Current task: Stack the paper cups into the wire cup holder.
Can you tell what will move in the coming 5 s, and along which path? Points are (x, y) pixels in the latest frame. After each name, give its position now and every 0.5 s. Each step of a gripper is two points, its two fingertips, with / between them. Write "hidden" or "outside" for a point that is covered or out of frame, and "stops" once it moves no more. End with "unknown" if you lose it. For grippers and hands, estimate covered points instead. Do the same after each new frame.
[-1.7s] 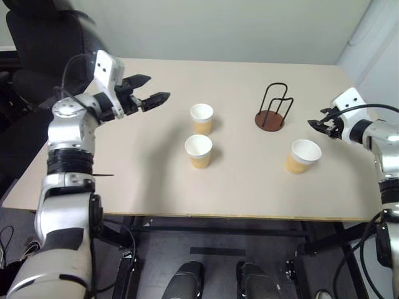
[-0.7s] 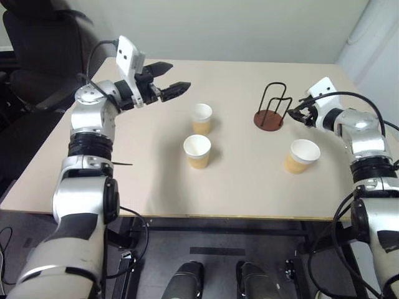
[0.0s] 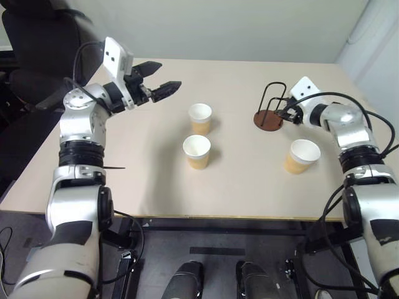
black wire cup holder with wooden base: (272, 110) (272, 110) (272, 110) (270, 109) (261, 111) (248, 125) (245, 134) (243, 141) (239, 146) (237, 148) (239, 149)
left gripper: (163, 64)/(182, 82) (160, 63)/(180, 81) (158, 61)/(178, 80) (156, 60)/(176, 80) (161, 70)/(178, 89) (172, 76)/(182, 96) (177, 78)/(184, 99) (177, 79)/(184, 99) (176, 79)/(182, 99) (174, 78)/(181, 98) (173, 75)/(182, 97)
right gripper: (284, 100)/(274, 111) (277, 102)/(271, 115) (273, 104)/(269, 117) (273, 106)/(269, 114) (270, 105)/(268, 109) (258, 113)/(258, 116) (253, 123)/(254, 125) (249, 131)/(250, 134) (245, 137)/(247, 144) (244, 139)/(247, 155) (260, 121)/(258, 145)

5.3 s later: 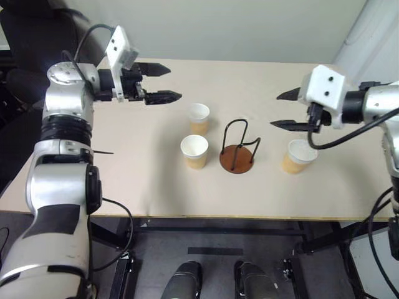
white and tan paper cup: (199, 119) (199, 119) (199, 119) (199, 119) (199, 119) (199, 119) (199, 119) (197, 119) (218, 94) (238, 86) (247, 103)
left gripper: (171, 71)/(183, 95) (180, 93)/(182, 122) (186, 96)/(189, 122) (192, 102)/(194, 125) (199, 108)/(199, 131) (203, 114)/(202, 136) (200, 119)/(198, 133) (198, 126)/(196, 130) (218, 101)/(217, 106) (238, 94)/(237, 100) (246, 109)/(244, 115)
right gripper: (276, 98)/(269, 123) (289, 93)/(282, 118) (290, 90)/(284, 116) (293, 89)/(286, 114) (294, 87)/(287, 112) (295, 85)/(288, 111) (296, 83)/(287, 110) (297, 84)/(288, 110) (312, 94)/(305, 118) (321, 101)/(315, 124) (324, 104)/(319, 127)

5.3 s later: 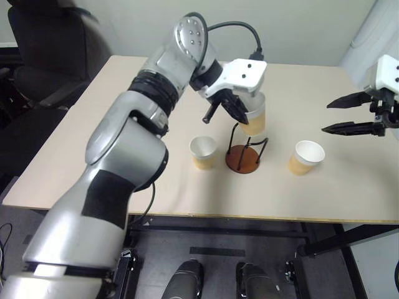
white and tan paper cup: (252, 113) (247, 126) (246, 141) (246, 147) (246, 147) (242, 147) stops
white and tan paper cup: (305, 158) (305, 158) (305, 158) (305, 158) (305, 158) (302, 156) (298, 155) (286, 120) (254, 104) (257, 111) (251, 119)
left gripper: (251, 118)/(249, 124) (245, 130)/(243, 135) (256, 120)/(247, 141) (234, 82)/(233, 108) (205, 87)/(206, 110) (195, 94)/(196, 116) (185, 99)/(187, 122) (180, 104)/(182, 126) (183, 107)/(185, 130) stops
right gripper: (326, 107)/(321, 130) (325, 110)/(320, 132) (324, 113)/(318, 135) (308, 129)/(304, 150) (300, 143)/(299, 163) (298, 150)/(296, 171) (296, 155)/(294, 170) (288, 124)/(282, 135) (259, 108)/(251, 120) (261, 116)/(256, 127) (255, 125)/(252, 135)

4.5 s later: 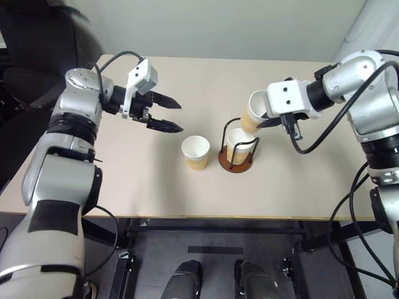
white and tan paper cup: (257, 111) (251, 119) (245, 128) (241, 138) (244, 144) stops
left gripper: (182, 108)/(184, 130) (184, 107)/(185, 130) (185, 107)/(187, 130) (187, 108)/(188, 130) (190, 110)/(190, 134) (199, 115)/(198, 139) (207, 119)/(204, 143) (207, 128)/(205, 144) (204, 137)/(203, 141) (207, 134)/(204, 145) (207, 138)/(204, 149)
right gripper: (261, 116)/(256, 127) (255, 125)/(252, 135) (247, 133)/(246, 143) (233, 129)/(238, 148) (235, 101)/(238, 138) (271, 97)/(267, 131) (286, 97)/(280, 131) (287, 100)/(281, 134) (287, 103)/(281, 136) stops

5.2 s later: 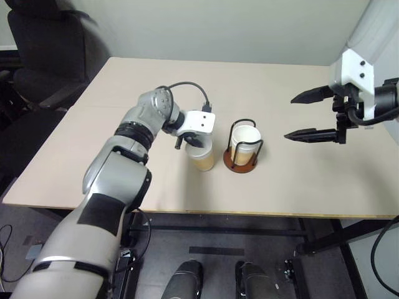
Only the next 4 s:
white and tan paper cup: (200, 152) (198, 138) (223, 111) (233, 116) (240, 123) (242, 130) (243, 133) (247, 141) (244, 141)
left gripper: (205, 144)/(204, 148) (207, 128)/(205, 131) (233, 100)/(231, 103) (243, 104)/(241, 108) (249, 111)/(247, 115) (251, 118)/(249, 121) (252, 120)/(250, 124) (264, 111)/(250, 138) (234, 77)/(235, 107)
right gripper: (291, 102)/(284, 136) (304, 111)/(302, 145) (321, 102)/(316, 131) (325, 108)/(320, 138) (327, 115)/(322, 145) (327, 120)/(322, 150) (330, 121)/(325, 152) (332, 125)/(327, 155) (327, 129)/(320, 158)

